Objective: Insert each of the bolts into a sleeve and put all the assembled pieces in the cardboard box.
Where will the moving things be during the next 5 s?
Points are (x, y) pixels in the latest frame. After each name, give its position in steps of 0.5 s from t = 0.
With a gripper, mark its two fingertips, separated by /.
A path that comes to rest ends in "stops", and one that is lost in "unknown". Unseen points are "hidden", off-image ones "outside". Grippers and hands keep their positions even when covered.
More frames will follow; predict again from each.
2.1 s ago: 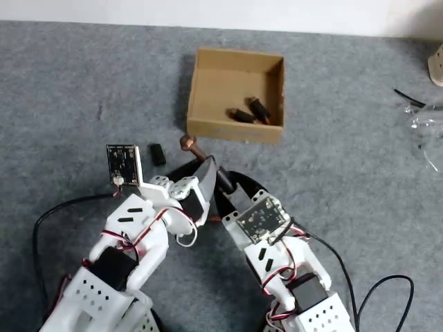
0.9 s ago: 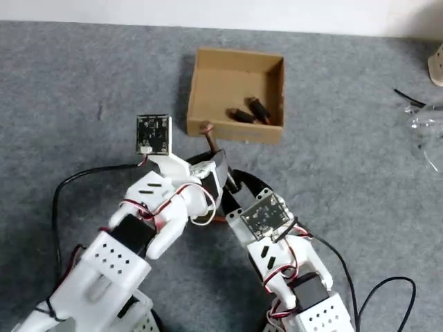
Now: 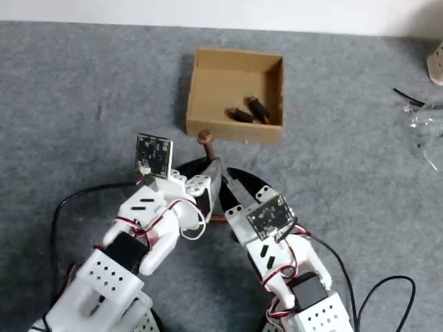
copper bolt: (213, 159) (174, 163) (150, 163) (143, 163) (143, 163) (143, 163) (143, 163) (143, 160) (149, 147) (157, 136) (187, 134)
black sleeve: (240, 237) (240, 237) (240, 237) hidden hidden hidden hidden (215, 198) (212, 208) (213, 208) (221, 197)
left gripper: (211, 157)/(219, 158) (171, 163)/(180, 165) (146, 166)/(155, 168) (139, 165)/(148, 167) (138, 165)/(147, 167) (138, 165)/(147, 167) (138, 165)/(147, 167) (138, 162)/(147, 164) (146, 147)/(156, 148) (154, 134)/(164, 134) (185, 134)/(196, 134)
right gripper: (221, 177)/(228, 168) (229, 178)/(236, 173) (236, 195)/(247, 189) (236, 221)/(252, 211) (235, 242)/(252, 226) (232, 245)/(246, 231) (231, 242)/(244, 232) (213, 210)/(226, 201) (205, 211)/(219, 200) (205, 210)/(219, 199) (213, 198)/(227, 187)

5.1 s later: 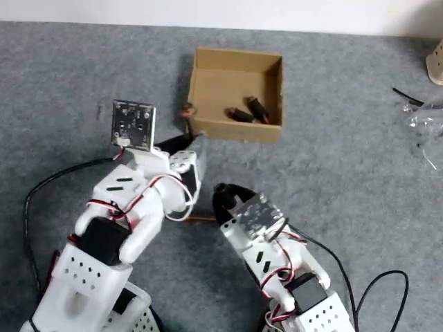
copper bolt: (193, 133) (224, 153) (224, 156) (225, 158) (226, 159) (227, 162) (228, 165) (230, 167) (238, 182) stops
black sleeve: (223, 194) (232, 191) (236, 186) (237, 186) (237, 185) (237, 185) stops
left gripper: (192, 134)/(203, 134) (221, 152)/(230, 154) (222, 156)/(231, 157) (223, 157)/(232, 158) (224, 158)/(233, 160) (225, 160)/(234, 161) (226, 162)/(235, 164) (227, 164)/(236, 166) (219, 168)/(251, 175) (165, 143)/(196, 135) (149, 153)/(163, 148)
right gripper: (215, 196)/(229, 185) (224, 192)/(237, 181) (228, 187)/(242, 176) (228, 186)/(242, 174) (228, 184)/(242, 172) (228, 183)/(242, 171) (228, 183)/(242, 170) (228, 182)/(242, 170) (227, 181)/(242, 170) (226, 179)/(242, 168) (227, 177)/(244, 167)

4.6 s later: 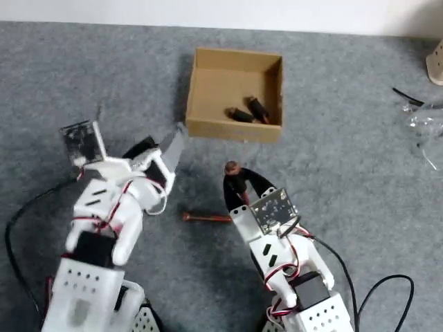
copper bolt: (239, 185) (241, 184) (244, 184) (244, 188) (250, 172) (249, 115) (251, 104) hidden hidden hidden hidden
black sleeve: (237, 183) (240, 181) (242, 181) (242, 185) (247, 170) (244, 121) hidden hidden hidden hidden (271, 105)
left gripper: (152, 137)/(181, 124) (148, 157)/(158, 154) (126, 163)/(131, 165) (125, 164)/(129, 165) (124, 164)/(129, 165) (121, 164)/(126, 165) (120, 164)/(125, 165) (120, 164)/(125, 165) (120, 164)/(125, 165) (120, 164)/(125, 165) (113, 164)/(118, 165)
right gripper: (226, 178)/(242, 168) (228, 177)/(245, 167) (231, 177)/(247, 168) (233, 183)/(248, 175) (238, 172)/(253, 164) (240, 115)/(255, 109) (248, 101)/(263, 97) (254, 103)/(270, 100) (252, 101)/(272, 97) (228, 102)/(248, 95) (193, 140)/(211, 128)

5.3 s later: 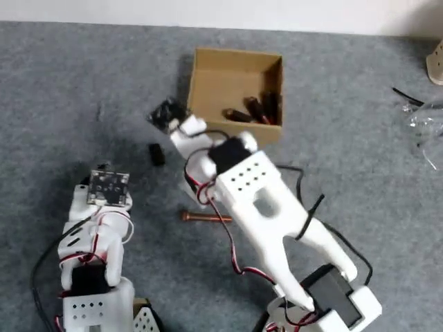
left gripper: (104, 164)/(109, 164) (98, 163)/(103, 163) (91, 162)/(97, 162) stops
right gripper: (191, 169)/(208, 156) (164, 162)/(181, 148) (138, 154)/(154, 140) (142, 160)/(158, 146) (143, 161)/(159, 147) (147, 159)/(164, 147) (149, 159)/(164, 149) (151, 158)/(163, 150) (152, 157)/(164, 149) (173, 137)/(186, 130) (200, 111)/(216, 105)

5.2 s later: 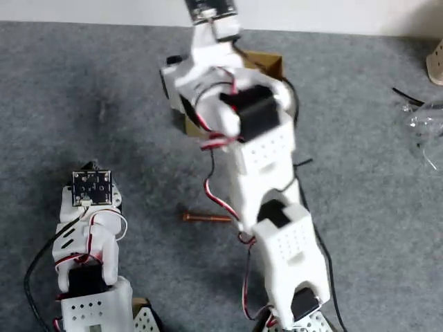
black sleeve: hidden hidden (295, 198) (298, 194) (288, 198) (287, 192) (291, 190) stops
left gripper: (91, 162)/(97, 162) (91, 162)/(97, 162) (91, 162)/(97, 162) (103, 163)/(108, 165) (143, 175)/(148, 179) (176, 196)/(179, 203) (191, 204)/(192, 221) (201, 209)/(201, 230) (201, 210)/(201, 224) (204, 209)/(204, 220) (182, 195)/(184, 202)
right gripper: (211, 100)/(228, 95) (241, 140)/(259, 133) (271, 179)/(291, 171) (287, 191)/(307, 185) (279, 196)/(295, 192) (278, 190)/(295, 187) (281, 188)/(299, 184) stops

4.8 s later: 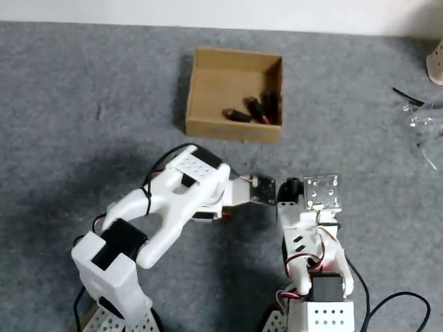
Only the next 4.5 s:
copper bolt: (207, 213) hidden hidden hidden (145, 201) (145, 200) (145, 200) (145, 201) (144, 204) (144, 204)
left gripper: (206, 209)/(206, 217) (146, 175)/(152, 180) (126, 168)/(134, 172) (132, 180)/(140, 185) (138, 191)/(145, 197) (138, 198)/(150, 199) (135, 201)/(153, 194) (132, 206)/(156, 193) (132, 216)/(156, 203) (132, 216)/(156, 203)

